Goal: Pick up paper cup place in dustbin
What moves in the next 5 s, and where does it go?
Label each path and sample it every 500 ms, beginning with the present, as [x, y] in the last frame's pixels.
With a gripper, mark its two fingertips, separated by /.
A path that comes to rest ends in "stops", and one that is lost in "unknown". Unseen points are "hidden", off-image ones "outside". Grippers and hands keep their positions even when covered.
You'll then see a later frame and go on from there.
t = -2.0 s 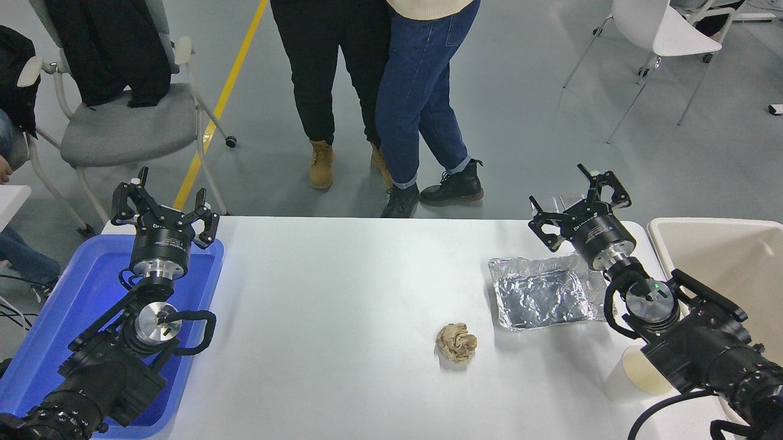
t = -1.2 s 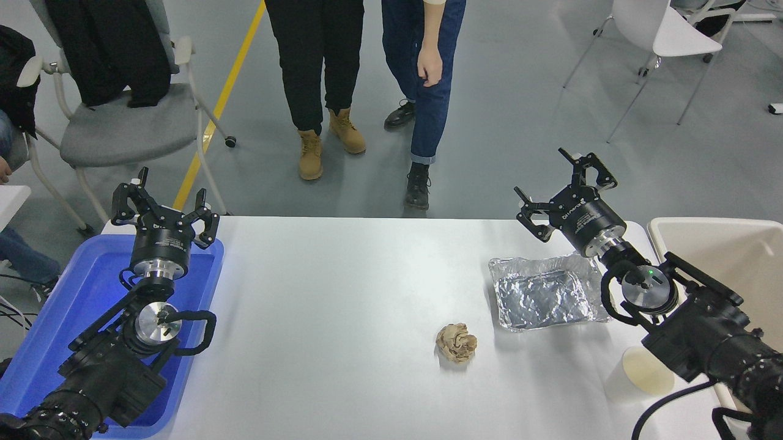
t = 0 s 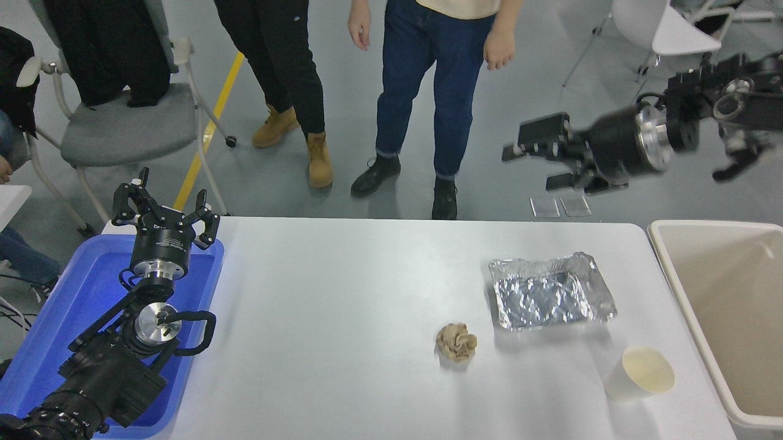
white paper cup: [639, 375] [639, 375] [639, 375] [639, 375] [639, 375] [639, 375] [639, 375] [639, 375] [639, 375] [639, 373] [660, 338]
robot's right gripper: [506, 157]/[546, 183] [568, 241]/[630, 242] [561, 234]/[633, 243] [559, 228]/[631, 238] [658, 279]/[732, 280] [678, 321]/[742, 324] [654, 356]/[710, 359] [637, 369]/[689, 368] [643, 378]/[668, 376] [655, 370]/[655, 370] [678, 337]/[678, 337]

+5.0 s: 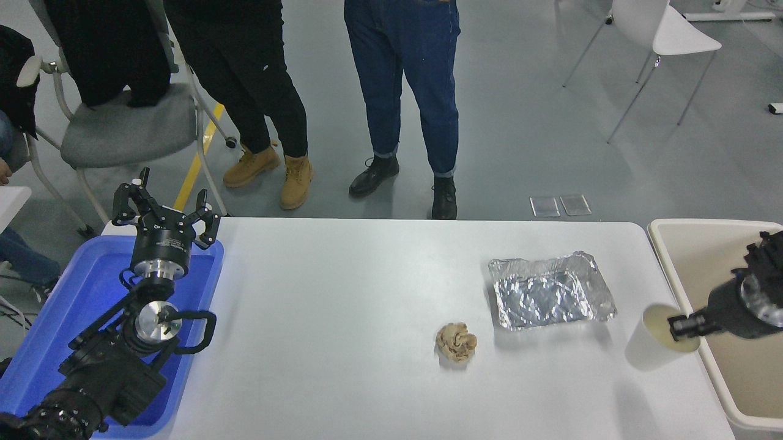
white paper cup: [661, 337] [732, 283] [772, 274] hidden hidden [770, 319] [767, 317] [765, 315] hidden hidden hidden
robot's right gripper: [679, 336]/[679, 336] [755, 277]/[755, 277] outside outside outside outside outside [770, 314]/outside [735, 296]/outside [673, 269]/[722, 284] [630, 262]/[684, 267]

